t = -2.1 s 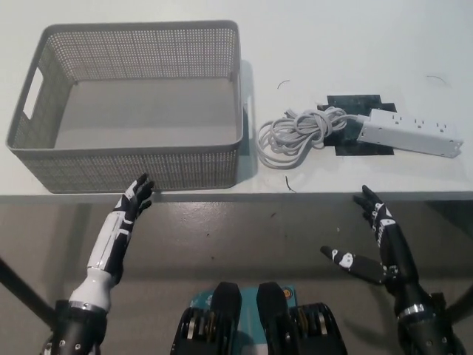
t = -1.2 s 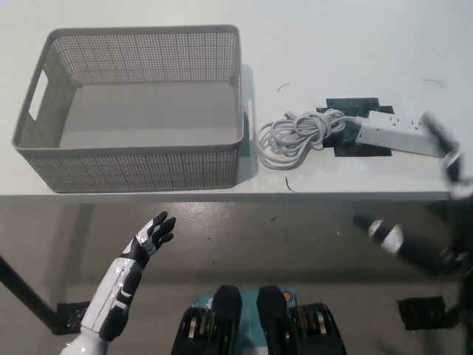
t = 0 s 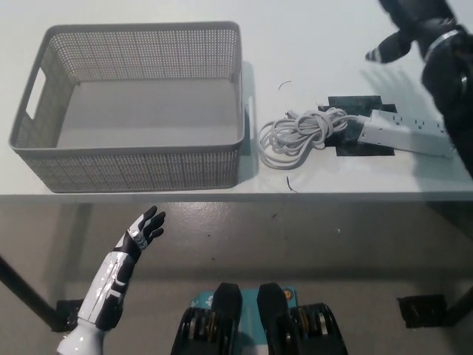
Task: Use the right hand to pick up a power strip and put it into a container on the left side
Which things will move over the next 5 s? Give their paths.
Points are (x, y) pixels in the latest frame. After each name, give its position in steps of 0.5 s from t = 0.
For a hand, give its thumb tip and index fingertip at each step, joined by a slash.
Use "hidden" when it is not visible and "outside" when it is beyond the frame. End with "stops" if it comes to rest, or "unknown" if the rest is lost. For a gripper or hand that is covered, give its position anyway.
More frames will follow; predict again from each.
white power strip with coiled cord: (362, 135) (362, 135) (362, 135) (362, 135) (363, 136) (363, 144) (361, 138) (366, 84) (349, 25) (299, 7) (220, 12)
right robot hand: (367, 57)/(358, 0) (349, 100)/(331, 24) (352, 119)/(328, 47) (354, 136)/(334, 71) (350, 143)/(336, 100) (350, 142)/(332, 104) (347, 128)/(328, 91) (355, 57)/(337, 19) outside outside outside

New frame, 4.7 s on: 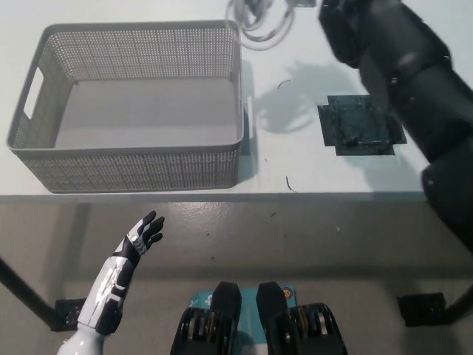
white power strip with coiled cord: (270, 6) (186, 16) (90, 24) (93, 41) (127, 43) (159, 87) (179, 113) (164, 113) (143, 113) stops
left robot hand: (126, 237)/(154, 212) (128, 237)/(156, 212) (132, 237)/(160, 213) (134, 236)/(162, 212) (138, 232)/(167, 208) (139, 233)/(168, 209) (140, 233)/(169, 210) (143, 235)/(172, 212) (147, 237)/(176, 214) stops
right robot hand: outside outside outside outside outside outside (171, 104)/(164, 76) (176, 61)/(168, 41) (174, 2)/(174, 0) outside outside

